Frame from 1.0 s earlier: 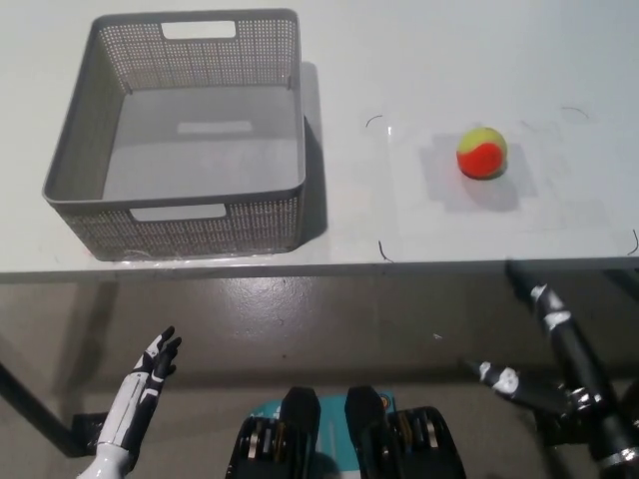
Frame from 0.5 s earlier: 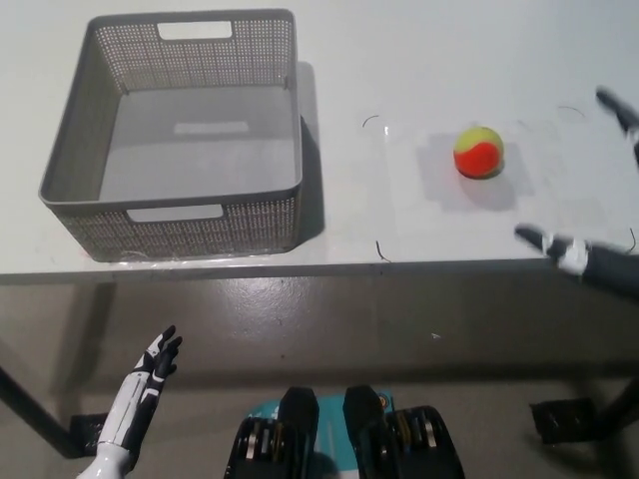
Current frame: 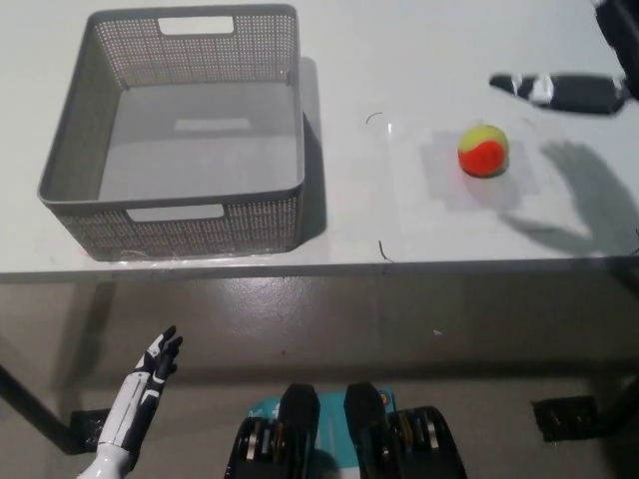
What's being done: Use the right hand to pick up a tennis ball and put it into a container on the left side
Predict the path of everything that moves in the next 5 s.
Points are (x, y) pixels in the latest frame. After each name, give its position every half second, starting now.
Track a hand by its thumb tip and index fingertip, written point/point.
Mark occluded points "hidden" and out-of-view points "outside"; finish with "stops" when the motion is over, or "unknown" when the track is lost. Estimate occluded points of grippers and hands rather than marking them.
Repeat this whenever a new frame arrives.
orange and yellow tennis ball: (483, 151) (485, 151) (485, 151) (485, 151) (485, 151) (485, 151) (485, 151) (485, 151) (485, 150) (486, 148) (482, 121)
right robot hand: (491, 81)/(569, 0) (468, 40)/(524, 0) (455, 80)/(495, 15) (458, 131)/(496, 80) (465, 157)/(501, 107) (453, 166)/(489, 115) (451, 172)/(484, 119) (455, 175)/(486, 120) (457, 177)/(487, 121) (475, 172)/(495, 121) (476, 146)/(497, 98)

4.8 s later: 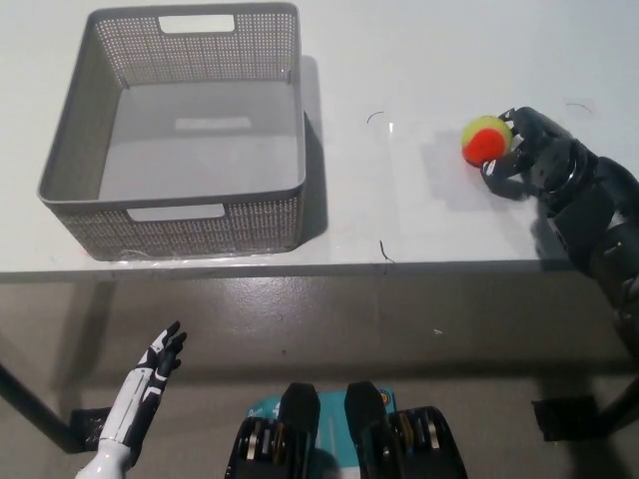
orange and yellow tennis ball: (487, 142) (473, 91) (434, 41) (348, 27) (258, 36) (191, 60) (160, 116) (153, 161) stops
left robot hand: (179, 343)/(179, 322) (179, 343)/(179, 322) (179, 343)/(179, 322) (179, 345)/(179, 324) (184, 348)/(184, 327) (190, 346)/(190, 325) (191, 344)/(192, 322) (191, 342)/(192, 320) (191, 345)/(192, 324) stops
right robot hand: (482, 165)/(500, 118) (467, 117)/(491, 69) (423, 69)/(453, 21) (338, 56)/(367, 4) (252, 68)/(277, 11) (184, 89)/(202, 15) (160, 99)/(183, 13) (178, 51)/(220, 4) (282, 57)/(342, 0) (405, 174)/(466, 77) (443, 289)/(498, 201)

